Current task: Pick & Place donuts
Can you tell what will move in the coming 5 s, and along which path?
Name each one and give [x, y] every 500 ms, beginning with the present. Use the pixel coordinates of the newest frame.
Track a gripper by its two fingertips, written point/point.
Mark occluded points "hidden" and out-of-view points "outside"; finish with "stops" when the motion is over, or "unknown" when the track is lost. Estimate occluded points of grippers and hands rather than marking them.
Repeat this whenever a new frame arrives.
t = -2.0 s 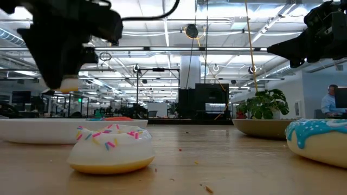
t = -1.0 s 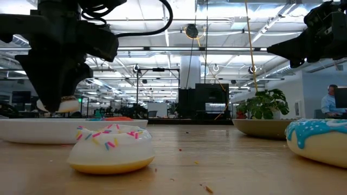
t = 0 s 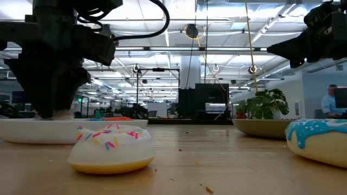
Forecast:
small donut with brown topping: [54, 118] [55, 127] [55, 127] [55, 127] [55, 127] [55, 127] [55, 127] [55, 127] hidden hidden [55, 127]
white donut with colorful sprinkles: [111, 150] [111, 150] [111, 150] [111, 150] [111, 150] [111, 150] [111, 150] [112, 149] [115, 149] [115, 142] [109, 103]
robot's left gripper: [62, 123]/[45, 122] [78, 107]/[56, 101] [90, 49]/[82, 39] [101, 23]/[99, 20] [142, 28]/[140, 26] [148, 55]/[133, 47] [170, 87]/[107, 71] [155, 128]/[77, 133] [157, 161]/[67, 188] [144, 166]/[86, 184] [138, 102]/[109, 96]

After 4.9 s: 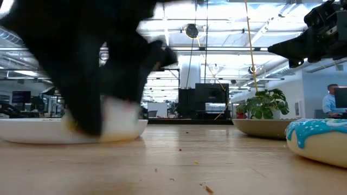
white donut with colorful sprinkles: [103, 120] [131, 37] [117, 15] [83, 43] [79, 92] [79, 114] [77, 117] [77, 126] stops
robot's left gripper: [131, 134]/[98, 135] [165, 17]/outside [140, 16]/[127, 5] [96, 58]/[85, 50] [98, 101]/[87, 98] [98, 122]/[89, 122] [94, 124]/[79, 124] [99, 122]/[77, 121] [116, 34]/[111, 29] outside [96, 16]/[96, 16]
robot's right gripper: [271, 50]/[271, 50] [271, 50]/[271, 50] [271, 50]/[271, 50] [271, 50]/[271, 50] [271, 50]/[271, 50] [271, 50]/[271, 50] [271, 50]/[271, 50] [271, 50]/[271, 50] [271, 50]/[271, 50] [272, 50]/[272, 50] [275, 39]/[275, 39]

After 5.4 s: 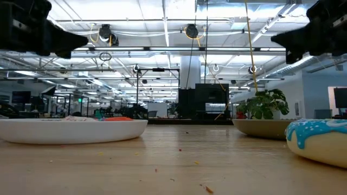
robot's right gripper: [275, 32]/[275, 32] [272, 12]/[272, 12] [307, 8]/[307, 8] outside outside outside outside outside outside outside [319, 15]/[318, 16]

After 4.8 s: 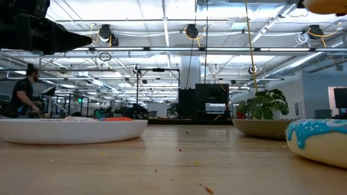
large chocolate-frosted donut: [337, 1] [297, 28] [266, 76] [279, 110] [280, 117] [279, 121] [279, 123] stops
robot's left gripper: [94, 39]/[94, 39] [94, 39]/[94, 39] [94, 40]/[94, 40] [94, 40]/[94, 40] [94, 40]/[94, 40] [94, 40]/[94, 40] [94, 41]/[94, 41] [94, 43]/[94, 43] [94, 45]/[94, 45] stops
robot's right gripper: [346, 5]/[344, 6] [289, 28]/[289, 29] [261, 71]/[261, 71] [275, 109]/[275, 109] [274, 112]/[273, 112] [272, 103]/[270, 104] [252, 46]/[250, 52] [308, 9]/[307, 10] outside outside outside

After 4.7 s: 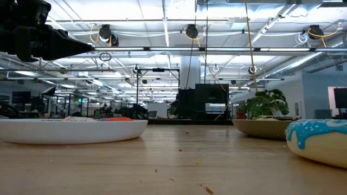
large pink-frosted donut: hidden hidden hidden hidden hidden [346, 11] [336, 38] [325, 65] [326, 102] [327, 112] [335, 108]
robot's right gripper: outside outside outside outside outside outside [324, 31]/[323, 31] [306, 48]/[305, 48] [315, 95]/[315, 95] [317, 108]/[316, 108] [320, 101]/[320, 102]

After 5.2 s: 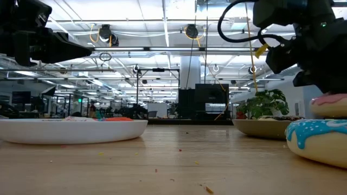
large pink-frosted donut: [338, 106] [333, 111] [327, 114] stops
robot's right gripper: [331, 100]/[330, 101] [323, 105]/[323, 105] [319, 105]/[312, 107] [321, 90]/[311, 94] [290, 55]/[286, 59] [298, 20]/[298, 20] [298, 20]/[298, 20] [299, 54]/[283, 62] [327, 87]/[279, 93] [333, 131]/[287, 125] [321, 148]/[290, 141]

